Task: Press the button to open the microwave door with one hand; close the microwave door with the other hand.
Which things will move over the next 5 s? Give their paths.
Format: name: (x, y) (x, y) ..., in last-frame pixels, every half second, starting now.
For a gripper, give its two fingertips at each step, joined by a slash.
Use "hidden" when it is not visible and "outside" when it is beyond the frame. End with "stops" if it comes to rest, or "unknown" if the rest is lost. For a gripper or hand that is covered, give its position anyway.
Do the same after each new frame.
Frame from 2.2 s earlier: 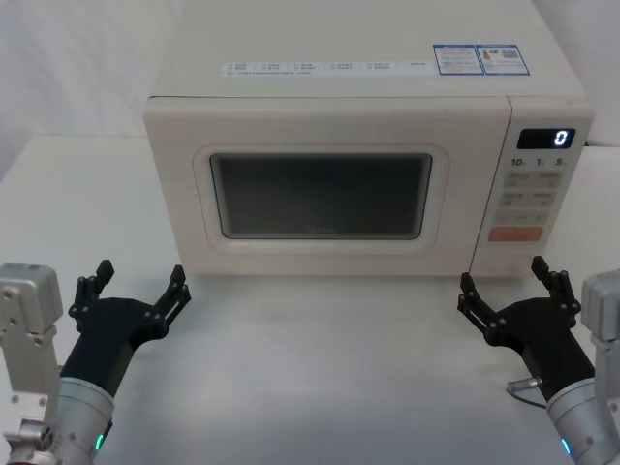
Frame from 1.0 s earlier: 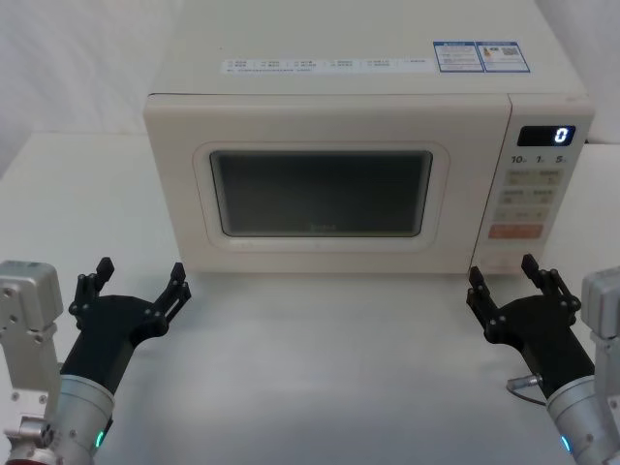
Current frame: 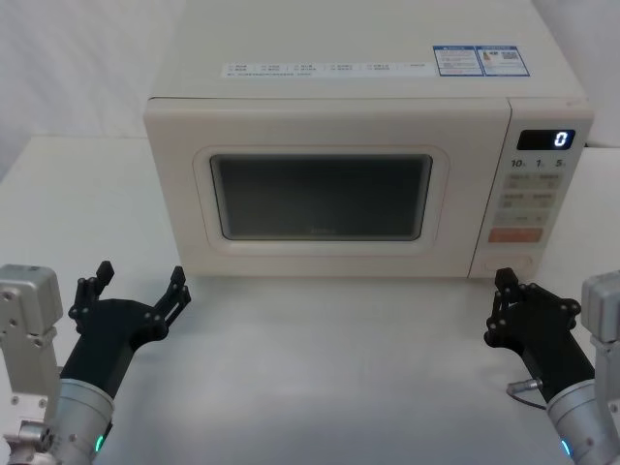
microwave door: (325, 187) (325, 187) (325, 187) (325, 187) (325, 187) (325, 187) (325, 187) (325, 187) (325, 187) (327, 195) (301, 243)
right gripper: (500, 271)/(509, 270) (500, 271)/(509, 270) (500, 274)/(509, 273) (505, 274)/(514, 273) (512, 271)/(521, 270) (506, 265)/(515, 264) (500, 260)/(509, 260) (500, 261)/(509, 260) (499, 257)/(508, 256) (496, 255)/(506, 254) (494, 254)/(505, 254)

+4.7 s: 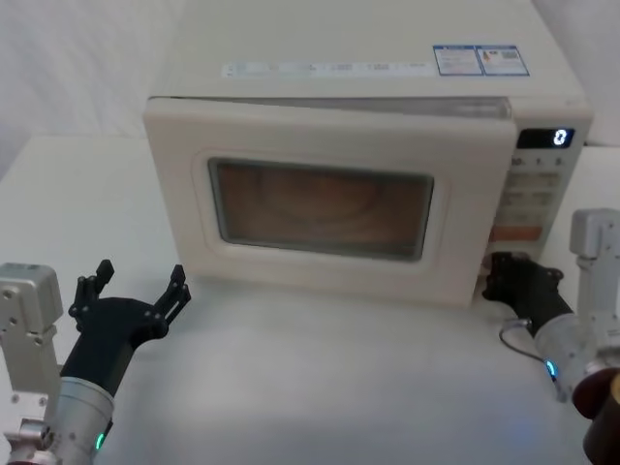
microwave door: (328, 200) (282, 272) (191, 279) stops
right gripper: (495, 255)/(505, 254) (494, 254)/(505, 254) (498, 256)/(509, 255) (499, 261)/(508, 261) (534, 255)/(543, 254) (569, 249)/(578, 248) (602, 244)/(611, 244) (606, 246)/(616, 245) (602, 247)/(618, 246) (586, 248)/(618, 247) (575, 251)/(618, 249)

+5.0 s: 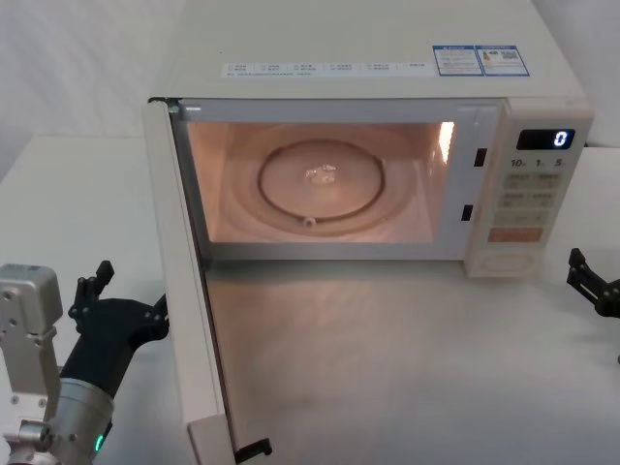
microwave door: (188, 280) (188, 280) (188, 280) (188, 280) (188, 280) (188, 280) (188, 280) (188, 280) (207, 279) (290, 267) (318, 227)
left gripper: (107, 264)/(179, 268) (107, 264)/(179, 268) (119, 263)/(163, 270) (127, 265)/(154, 269) (136, 267)/(144, 268) (143, 267)/(151, 268) (93, 247)/(102, 248) (62, 226)/(71, 228) (122, 212)/(132, 217) (201, 209)/(210, 215) (257, 213)/(265, 219)

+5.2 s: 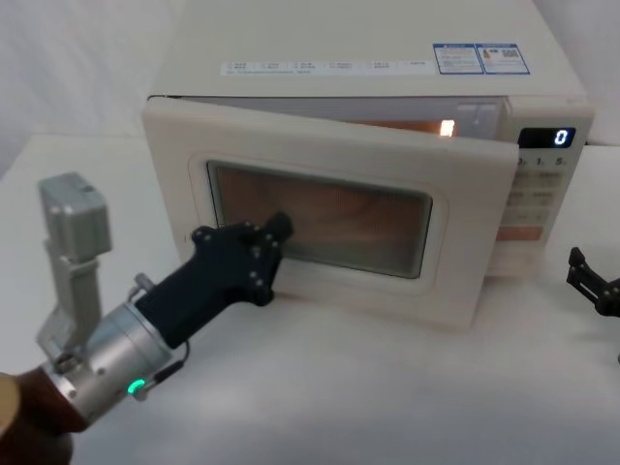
microwave door: (329, 211) (329, 209) (329, 207) (329, 205) (329, 202) (327, 193) (325, 187) stops
left gripper: (279, 215)/(288, 221) (330, 202)/(338, 209) (380, 189)/(389, 197) (419, 175)/(428, 183) (411, 157)/(419, 162) (402, 139)/(411, 144) (405, 129)/(414, 133) (431, 144)/(439, 150) (431, 178)/(439, 184) (372, 195)/(381, 200) (270, 174)/(279, 178)

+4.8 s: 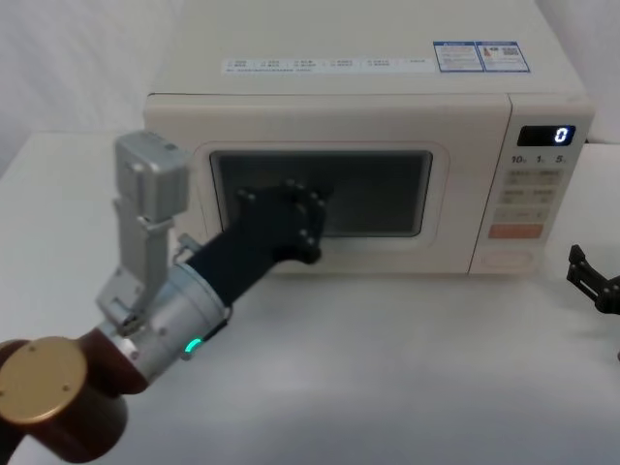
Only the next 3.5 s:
left gripper: (320, 184)/(328, 189) (194, 158)/(204, 161) (96, 168)/(105, 170) (57, 204)/(66, 205) (76, 235)/(85, 236) (94, 246)/(108, 248) (97, 248)/(119, 250) (101, 250)/(131, 253)

